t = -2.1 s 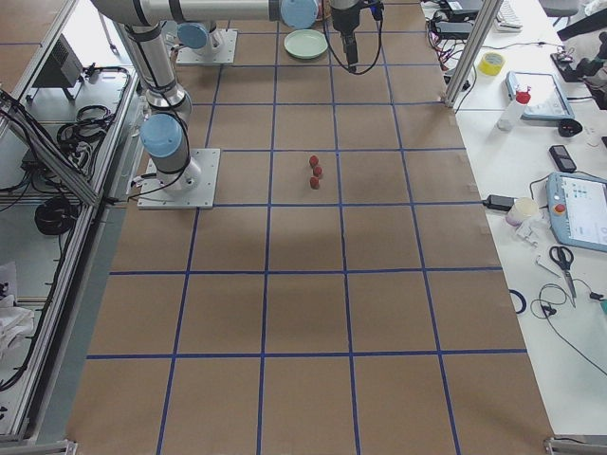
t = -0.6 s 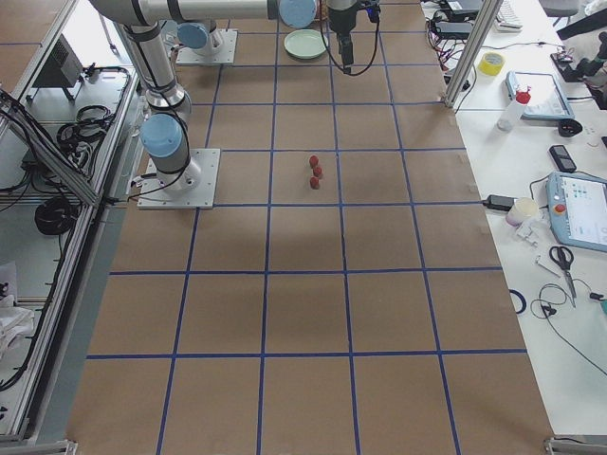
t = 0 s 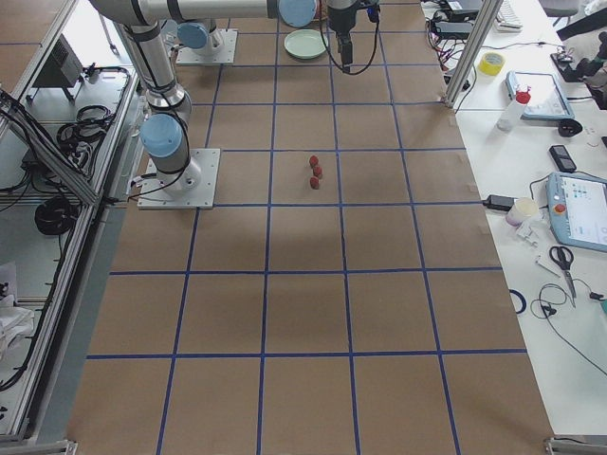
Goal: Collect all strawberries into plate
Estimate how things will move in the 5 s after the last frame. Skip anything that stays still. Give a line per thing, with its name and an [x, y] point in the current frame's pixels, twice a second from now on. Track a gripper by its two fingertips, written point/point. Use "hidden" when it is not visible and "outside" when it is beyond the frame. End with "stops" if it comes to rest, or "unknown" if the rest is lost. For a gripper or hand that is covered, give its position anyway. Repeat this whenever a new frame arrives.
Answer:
robot's right gripper: [342, 54]/[346, 72] [337, 56]/[342, 75] [325, 63]/[337, 80] [309, 85]/[328, 101] [302, 115]/[322, 131] [307, 133]/[324, 151] [315, 141]/[326, 161] [312, 148]/[326, 167] [307, 146]/[327, 159] [307, 153]/[331, 158] [309, 159]/[333, 159]

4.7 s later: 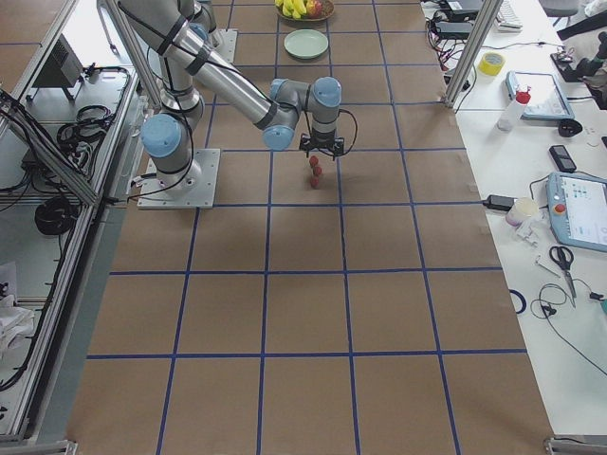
red strawberry: [314, 161] [314, 161] [314, 161] [316, 158] [320, 152] [324, 145] [323, 125] [323, 104] [322, 84] stops
robot's right gripper: [309, 157]/[333, 159] [308, 159]/[331, 158] [308, 161]/[329, 160] [309, 164]/[321, 163] [312, 164]/[321, 163] [321, 147]/[330, 147] [323, 117]/[331, 116] [324, 91]/[332, 90] [319, 85]/[326, 85] [315, 88]/[322, 88] [312, 89]/[323, 89]

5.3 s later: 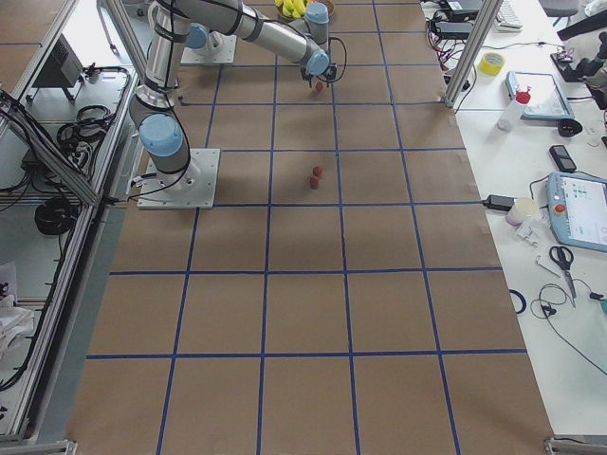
red strawberry: [318, 172] [318, 172] [318, 172] [318, 172] [318, 172] [318, 172] [318, 172] [318, 172] [318, 171] [322, 167] [324, 150]
robot's right gripper: [311, 86]/[326, 86] [320, 82]/[339, 83] [329, 103]/[350, 107] [333, 136]/[356, 140] [323, 160]/[346, 163] [316, 164]/[338, 166] [311, 166]/[333, 169] [308, 169]/[329, 171] [310, 171]/[325, 173] [316, 172]/[324, 173] [324, 154]/[332, 155]

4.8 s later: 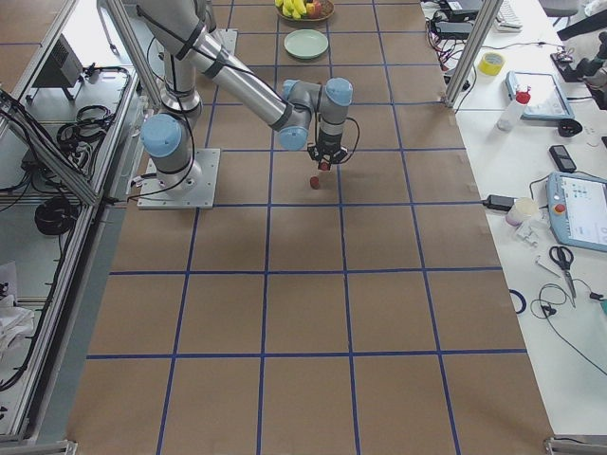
red strawberry: [323, 165] [325, 136] [323, 110] [314, 91] hidden hidden hidden hidden [307, 79] stops
robot's right gripper: [319, 168]/[328, 169] [327, 137]/[335, 138] [319, 112]/[326, 115] [309, 91]/[314, 95] [301, 81]/[305, 85] [302, 76]/[306, 80] [303, 74]/[307, 78] [302, 75]/[306, 80] [299, 72]/[308, 81] [299, 69]/[308, 79] [299, 64]/[310, 75]

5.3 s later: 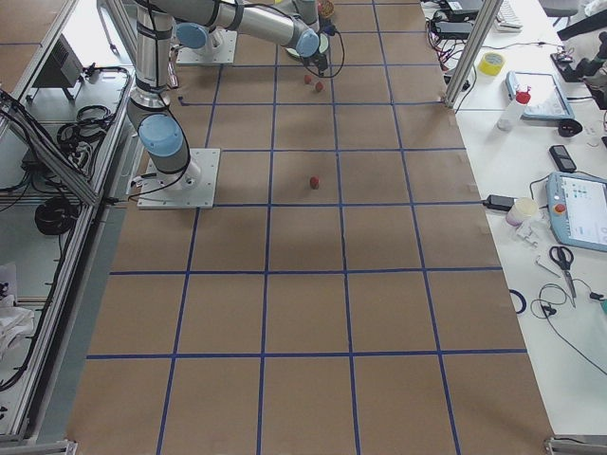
red strawberry: [314, 182] [314, 182] [314, 182] [314, 182] [314, 182] [314, 182] [314, 182] [314, 172] [315, 154] [316, 137] [315, 120]
robot's right gripper: [306, 66]/[319, 76] [325, 88]/[337, 100] [331, 123]/[340, 139] [326, 152]/[333, 170] [314, 160]/[321, 179] [313, 165]/[320, 181] [312, 172]/[318, 186] [312, 177]/[315, 186] [316, 175]/[318, 181] [319, 142]/[321, 148] [310, 103]/[311, 109]

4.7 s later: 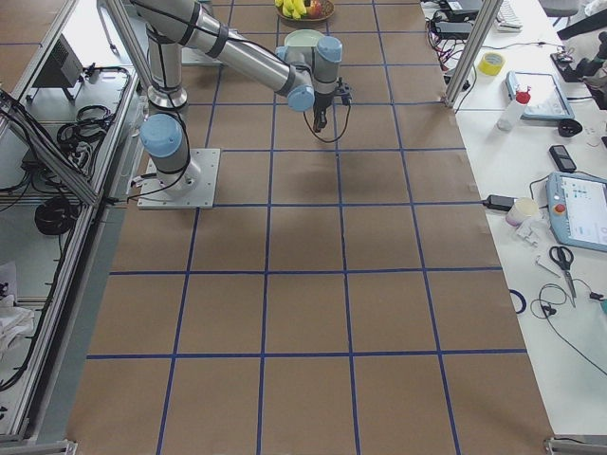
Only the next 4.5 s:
red strawberry: [317, 128] [313, 113] [310, 98] [308, 90] stops
robot's left gripper: outside/[308, 8] outside/[308, 7] outside/[308, 7] outside/[308, 7] outside/[308, 8] outside/[309, 7] [310, 2]/[311, 12] [316, 22]/[319, 32] [312, 43]/[317, 53] [311, 61]/[317, 70]
robot's right gripper: [315, 121]/[316, 127] [306, 92]/[307, 98] [306, 89]/[308, 95] [306, 88]/[308, 94] [305, 78]/[310, 94] [318, 72]/[324, 89] [333, 74]/[337, 93] [331, 51]/[335, 70] [331, 43]/[336, 61] [347, 52]/[349, 71]

